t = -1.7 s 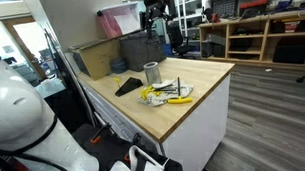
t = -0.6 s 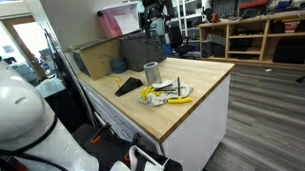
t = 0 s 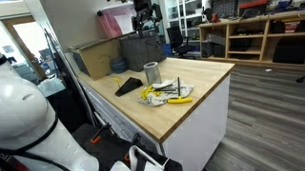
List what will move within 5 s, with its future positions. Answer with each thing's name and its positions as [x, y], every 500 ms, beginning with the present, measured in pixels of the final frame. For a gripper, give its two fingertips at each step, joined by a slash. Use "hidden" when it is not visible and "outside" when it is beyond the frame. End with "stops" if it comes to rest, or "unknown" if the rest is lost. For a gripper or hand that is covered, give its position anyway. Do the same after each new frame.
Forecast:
gripper: [157, 33]/[143, 39] [158, 41]/[145, 47] [164, 44]/[150, 52] [163, 44]/[150, 52] [161, 60]/[150, 65] [148, 84]/[143, 87] [148, 92]/[145, 95] [158, 88]/[151, 92] [161, 82]/[152, 87] [161, 85]/[150, 89] [161, 85]/[150, 89]

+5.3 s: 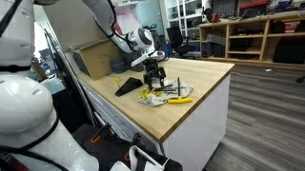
small yellow T-handle hex key: [162, 93] [162, 94] [163, 94] [163, 94] [163, 94] [163, 94] [163, 93] [163, 93] [164, 93] [167, 100] [167, 100]
gripper: [162, 87]/[151, 90] [166, 96]/[154, 97] [171, 93]/[158, 93] [167, 92]/[154, 91] [169, 92]/[155, 92] [169, 93]/[156, 93] [166, 93]/[158, 94] [163, 94]/[160, 94] [164, 90]/[161, 90] [162, 78]/[159, 78] [163, 79]/[157, 79]

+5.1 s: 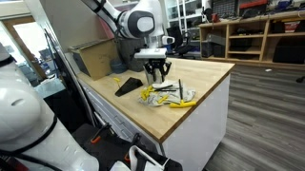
small yellow T-handle hex key: [167, 100] [167, 100] [167, 100] [167, 100] [167, 100] [167, 100] [166, 98] [165, 95] [159, 76] [148, 64] [143, 56]
gripper: [163, 81]/[156, 80] [170, 94]/[157, 90] [171, 94]/[160, 89] [169, 92]/[158, 88] [173, 95]/[162, 92] [172, 99]/[163, 96] [168, 98]/[166, 98] [167, 93]/[165, 92] [160, 72]/[158, 71] [149, 60]/[147, 58] [143, 52]/[141, 51]

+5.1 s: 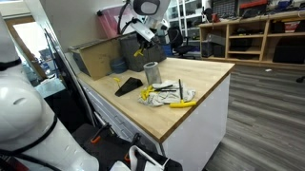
small yellow T-handle hex key: [142, 55] [143, 56] [143, 57] [143, 58] [145, 58] [146, 61] [146, 63] stops
gripper: [143, 52]/[141, 50] [142, 52]/[141, 51] [143, 54]/[141, 52] [139, 54]/[137, 53] [144, 55]/[142, 53] [143, 59]/[141, 57] [147, 57]/[145, 56] [148, 57]/[143, 53] [151, 57]/[142, 48] [150, 53]/[140, 46] [145, 42]/[132, 40]

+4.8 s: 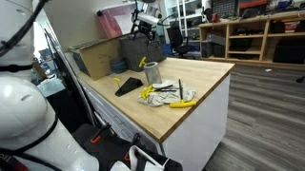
gripper: [147, 46]/[135, 41] [144, 42]/[131, 42] [144, 50]/[133, 53] [142, 55]/[132, 59] [138, 56]/[128, 59] [139, 57]/[130, 60] [138, 59]/[131, 61] [142, 57]/[136, 61] [147, 56]/[142, 62] stops

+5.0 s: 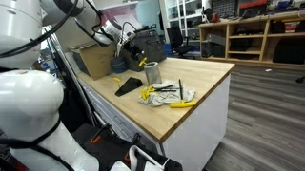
small yellow T-handle hex key: [146, 65] [146, 65] [146, 65] [146, 65] [146, 63] [145, 60] [139, 56] [130, 53] [123, 54] [120, 62] [121, 67]
gripper: [145, 57]/[141, 63] [145, 58]/[141, 64] [145, 59]/[141, 65] [145, 62]/[143, 65] [145, 62]/[145, 63] [145, 59]/[144, 60] [140, 51]/[139, 52] [131, 45]/[130, 45] [122, 53]/[121, 53] [120, 60]/[119, 60] [121, 65]/[120, 65]

